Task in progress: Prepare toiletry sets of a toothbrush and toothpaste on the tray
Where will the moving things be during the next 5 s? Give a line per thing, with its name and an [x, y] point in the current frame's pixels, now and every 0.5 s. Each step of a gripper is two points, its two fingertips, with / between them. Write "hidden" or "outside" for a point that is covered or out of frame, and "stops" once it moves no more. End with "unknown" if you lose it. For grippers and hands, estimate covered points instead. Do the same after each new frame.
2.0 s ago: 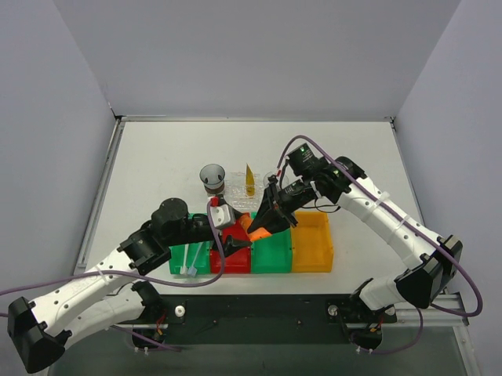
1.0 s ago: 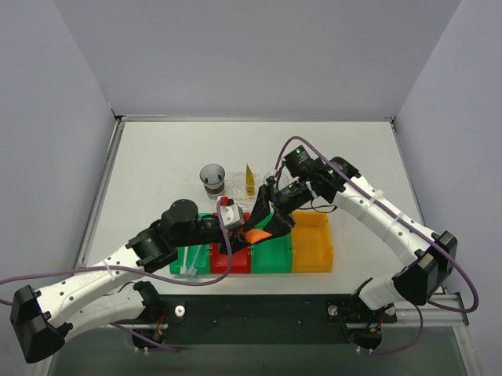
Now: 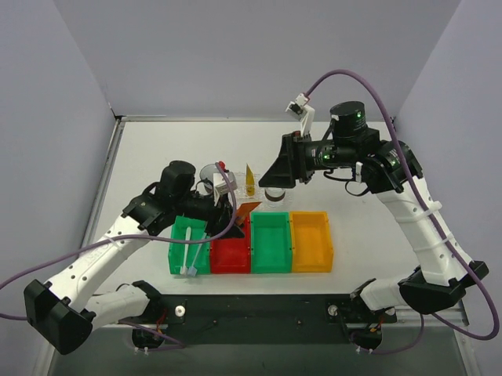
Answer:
orange toothpaste tube: [244, 212] [247, 213] [249, 211] [249, 211] [248, 211] [252, 209] [250, 195] [237, 176] [234, 168] stops
robot's left gripper: [244, 225]/[245, 234] [246, 228]/[247, 237] [248, 227]/[249, 235] [248, 226]/[249, 234] [248, 226]/[248, 234] [245, 225]/[247, 233] [215, 183]/[231, 202] [171, 175]/[197, 176] [152, 184]/[180, 180] stops
robot's right gripper: [259, 183]/[267, 177] [254, 199]/[260, 189] [255, 197]/[262, 185] [255, 203]/[262, 190] [250, 203]/[254, 196] [251, 198]/[252, 195] [261, 183]/[263, 181] [230, 164]/[232, 163] [232, 153]/[234, 152] stops

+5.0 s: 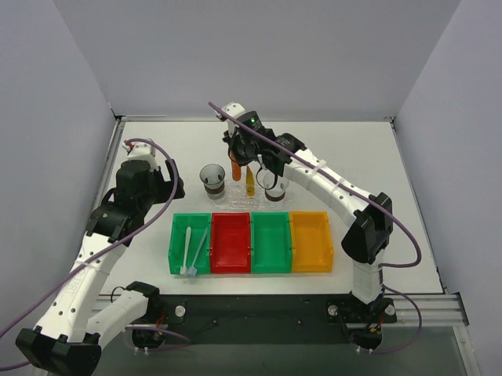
orange toothpaste tube: [236, 164] [235, 167] [235, 167] [237, 165] [237, 163] [238, 164] [238, 166] [237, 171] [237, 177] stops
robot's right gripper: [233, 155]/[235, 154] [232, 157]/[234, 155] [233, 157]/[235, 156] [234, 155]/[236, 153] [235, 153]/[237, 152] [235, 155]/[237, 153] [236, 155]/[238, 154] [234, 159]/[236, 158] [233, 167]/[236, 166] [233, 170]/[236, 168] [228, 173]/[240, 164]

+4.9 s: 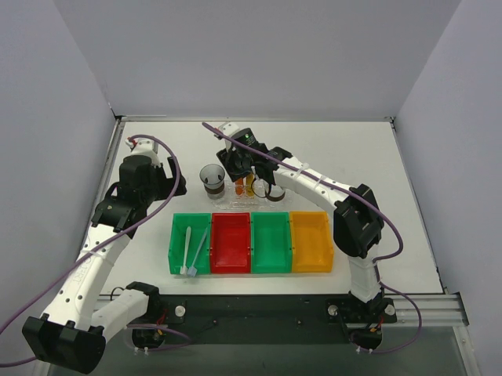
light blue toothbrush: [198, 251] [198, 251] [198, 251] [198, 251] [198, 251] [199, 246] [199, 238] [200, 229] [220, 191] [243, 155] [245, 148]
robot's left gripper: [157, 184]/[183, 180] [157, 200]/[179, 198] [176, 230]/[190, 227] [190, 246]/[200, 245] [194, 249]/[202, 248] [199, 249]/[202, 249] [199, 247]/[200, 246] [198, 232]/[199, 231] [227, 158]/[227, 157] [244, 149]/[244, 148] [243, 145]/[243, 145]
robot's right gripper: [229, 173]/[239, 165] [228, 158]/[241, 150] [261, 139]/[274, 136] [266, 145]/[277, 143] [273, 152]/[283, 150] [275, 155]/[284, 154] [278, 155]/[286, 153] [276, 159]/[288, 157] [263, 162]/[273, 162] [254, 175]/[259, 177] [252, 178]/[256, 179]

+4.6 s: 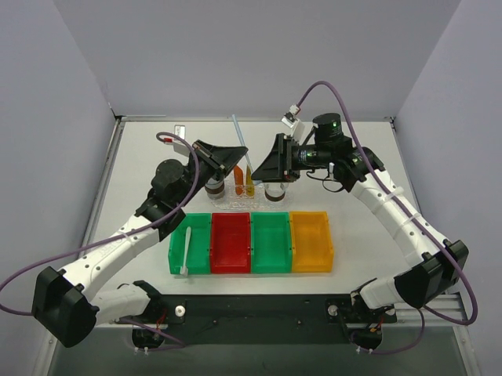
light blue toothbrush: [246, 150] [244, 148] [242, 145] [251, 152] [259, 168] [265, 183] [262, 189] [259, 194] [258, 198] stops
robot's left gripper: [245, 148]/[245, 148] [243, 145]/[243, 144] [242, 145]/[243, 144] [207, 150]/[216, 142] [188, 158]/[210, 159] [172, 171]/[191, 165] [173, 165]/[193, 162] [179, 168]/[199, 166] [181, 171]/[200, 169] stops
robot's right gripper: [252, 177]/[258, 179] [252, 177]/[255, 179] [251, 177]/[253, 179] [259, 180]/[263, 181] [271, 195]/[276, 195] [276, 206]/[282, 205] [275, 206]/[280, 205] [274, 213]/[279, 213] [270, 216]/[275, 215] stops

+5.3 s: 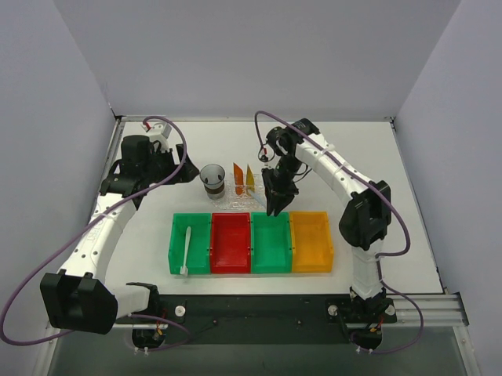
robot's left gripper: [178, 172]/[198, 171] [174, 171]/[194, 170] [172, 171]/[191, 169] [171, 171]/[191, 169] [171, 172]/[191, 169] [166, 173]/[187, 170] [157, 185]/[179, 182] [164, 229]/[183, 226] [177, 245]/[193, 242] [182, 250]/[195, 250] [183, 250]/[193, 250]
robot's right gripper: [269, 215]/[274, 215] [266, 211]/[271, 211] [263, 207]/[268, 208] [261, 205]/[267, 206] [257, 203]/[267, 205] [260, 199]/[270, 200] [294, 185]/[307, 184] [312, 177]/[346, 175] [310, 174]/[335, 172] [301, 178]/[321, 175] [298, 180]/[317, 177]

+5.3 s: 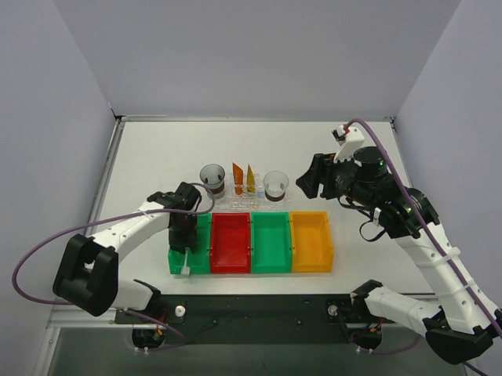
white toothbrush: [187, 251] [192, 248] [198, 238] [222, 234] [237, 231] [236, 230] [238, 226] [243, 218] [248, 210] stops
robot's left gripper: [185, 252]/[193, 252] [190, 251]/[190, 251] [197, 240]/[197, 240] [226, 234]/[226, 234] [237, 233]/[237, 233] [236, 232]/[236, 232] [237, 231]/[237, 231] [234, 221]/[239, 223] [230, 223]/[243, 238] [227, 219]/[240, 233] [232, 224]/[244, 236]
robot's right gripper: [298, 180]/[316, 177] [298, 180]/[317, 177] [292, 183]/[315, 178] [266, 192]/[284, 186] [254, 203]/[267, 196] [247, 196]/[252, 194] [247, 196]/[248, 196] [254, 191]/[256, 191] [267, 182]/[270, 183] stops

